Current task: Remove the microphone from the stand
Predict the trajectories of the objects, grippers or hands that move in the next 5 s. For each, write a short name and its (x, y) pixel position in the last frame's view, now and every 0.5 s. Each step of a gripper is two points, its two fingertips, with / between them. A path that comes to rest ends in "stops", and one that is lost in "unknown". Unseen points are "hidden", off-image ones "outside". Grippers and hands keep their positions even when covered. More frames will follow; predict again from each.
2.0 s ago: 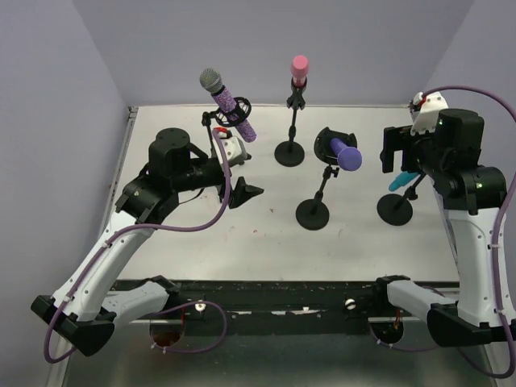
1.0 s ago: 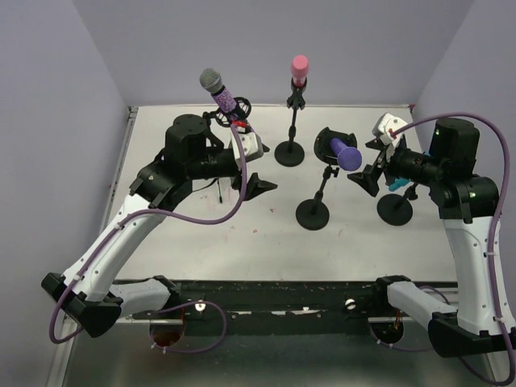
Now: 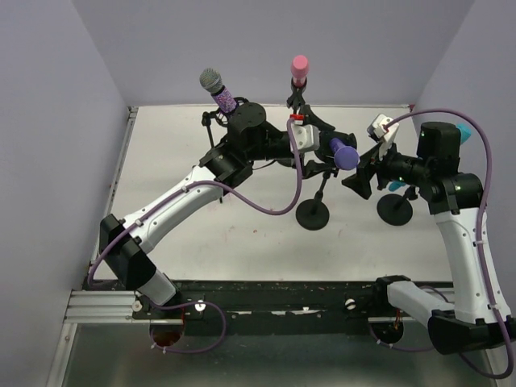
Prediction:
plain purple microphone: (343, 152) (339, 150) (341, 146) (333, 133) (247, 194) (182, 234) (152, 227) (152, 229) stops
robot's left gripper: (335, 130)/(338, 164) (348, 138)/(348, 166) (351, 139)/(350, 160) (344, 122)/(346, 144) (247, 151)/(254, 167) (185, 216)/(197, 221) (152, 215)/(163, 215) (147, 219)/(166, 219) (142, 228)/(165, 228) (130, 209)/(158, 212) (220, 193)/(231, 221)
robot's right gripper: (343, 180)/(360, 158) (339, 176)/(356, 159) (341, 169)/(361, 156) (342, 169)/(362, 157) (349, 157)/(375, 146) (346, 157)/(371, 147) (344, 158)/(369, 148) (345, 158)/(370, 147) (345, 160)/(370, 149) (354, 148)/(380, 135) (342, 147)/(365, 139)

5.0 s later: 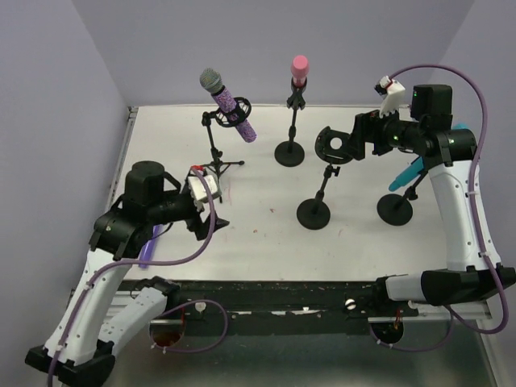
black round-base stand with shock mount: (325, 178) (325, 178) (325, 178) (325, 178) (324, 177) (325, 175) (321, 180) (314, 189) (313, 189) (310, 186) (302, 181)
robot's left gripper: (218, 193)/(229, 220) (302, 174)/(314, 196) (299, 173)/(309, 201) (279, 193)/(280, 224) (268, 197)/(269, 230) (263, 195)/(267, 226) (275, 191)/(280, 221) (307, 186)/(311, 210) (317, 189)/(319, 210) (318, 197)/(319, 208) (298, 187)/(298, 187)
robot's right gripper: (342, 147)/(365, 139) (345, 133)/(369, 124) (342, 173)/(363, 164) (327, 190)/(346, 180) (311, 180)/(332, 171) (323, 167)/(337, 164) (319, 178)/(328, 172) (314, 195)/(320, 185) (314, 192)/(320, 183) (311, 188)/(317, 180) (303, 173)/(311, 170)

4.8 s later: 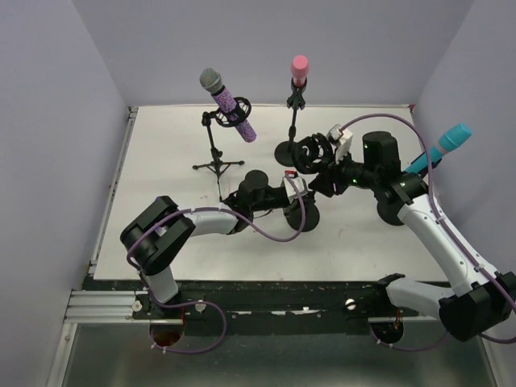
black round-base stand with shock mount: (309, 183) (291, 177) (289, 182) (286, 182) (283, 183) (278, 189) (276, 188) (273, 189) (275, 191) (277, 192) (273, 187)
robot's left gripper: (314, 197)/(314, 197) (286, 184)/(287, 186) (274, 193)/(280, 213) (288, 202)/(288, 203) (275, 194)/(276, 195) (267, 195)/(271, 214) (279, 208)/(279, 208) (271, 200)/(272, 201) (262, 195)/(266, 214) (278, 202)/(278, 214) (280, 208)/(280, 209)
robot's right gripper: (310, 183)/(317, 177) (293, 169)/(301, 168) (296, 187)/(300, 181) (296, 188)/(301, 181) (290, 181)/(296, 180) (291, 192)/(294, 186) (292, 193)/(295, 187) (285, 177)/(290, 178) (289, 190)/(292, 185) stops

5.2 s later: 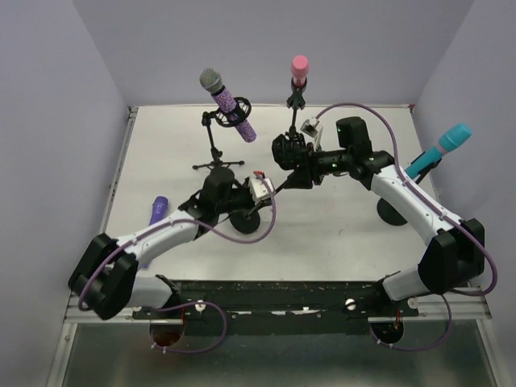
black round-base stand with shock mount: (270, 184) (271, 193) (274, 201) (270, 191) (269, 193) (275, 189) (275, 191) (275, 191) (281, 182) (290, 171) (294, 171)
robot's left gripper: (272, 199)/(272, 200) (269, 202)/(278, 222) (275, 213)/(275, 225) (264, 203)/(266, 206) (264, 201)/(269, 221) (275, 204)/(275, 220) (269, 197)/(268, 216) (275, 201)/(276, 207) (279, 200)/(281, 205) (278, 189)/(288, 208) (270, 194)/(280, 219)
robot's right gripper: (286, 184)/(289, 180) (286, 187)/(290, 185) (293, 200)/(293, 191) (285, 187)/(289, 184) (287, 186)/(291, 183) (291, 187)/(293, 179) (292, 191)/(293, 182) (292, 191)/(294, 182) (290, 177)/(296, 173) (294, 163)/(302, 161) (300, 168)/(308, 162)

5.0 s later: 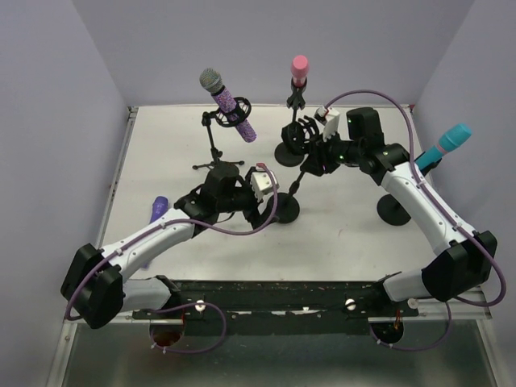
black round-base stand with shock mount: (295, 170) (280, 181) (278, 183) (277, 183) (276, 186) stops
robot's left gripper: (269, 194)/(279, 219) (261, 177)/(273, 205) (253, 166)/(267, 191) (256, 166)/(269, 191) (257, 163)/(270, 188) (253, 162)/(265, 191) (250, 165)/(262, 195) (247, 151)/(261, 182) (260, 131)/(273, 157) (264, 159)/(273, 180) (271, 163)/(278, 183)
robot's right gripper: (301, 167)/(308, 162) (284, 181)/(289, 172) (276, 181)/(281, 171) (276, 183)/(281, 173) (280, 199)/(286, 186) (279, 195)/(286, 178) (276, 190)/(283, 175) (276, 185)/(282, 173) (275, 177)/(280, 167) (275, 179)/(280, 169) (274, 184)/(279, 173)

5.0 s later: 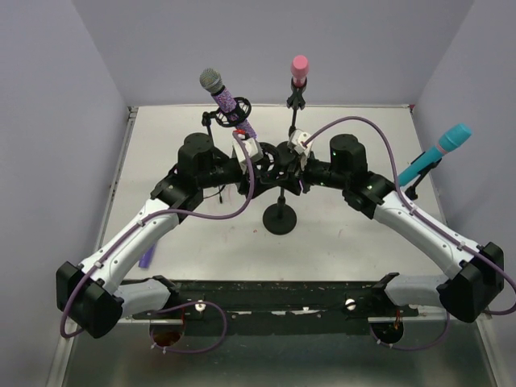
black round-base stand with shock mount: (277, 188) (277, 188) (275, 188) (275, 195) (275, 194) (274, 192) (272, 187) (272, 201) (273, 205) (274, 206) (271, 198)
robot's left gripper: (271, 163)/(278, 183) (272, 162)/(280, 185) (245, 178)/(254, 213) (267, 196)/(276, 220) (280, 197)/(287, 216) (286, 207)/(286, 208) (269, 197)/(272, 200) (262, 188)/(271, 209) (273, 214)/(273, 228) (279, 219)/(279, 224) (267, 209)/(269, 216)
robot's right gripper: (274, 184)/(279, 173) (274, 182)/(279, 172) (276, 181)/(280, 171) (277, 187)/(281, 179) (276, 185)/(281, 178) (277, 182)/(282, 176) (291, 173)/(297, 176) (293, 186)/(298, 185) (295, 190)/(298, 185) (296, 189)/(299, 184) (289, 183)/(293, 183)

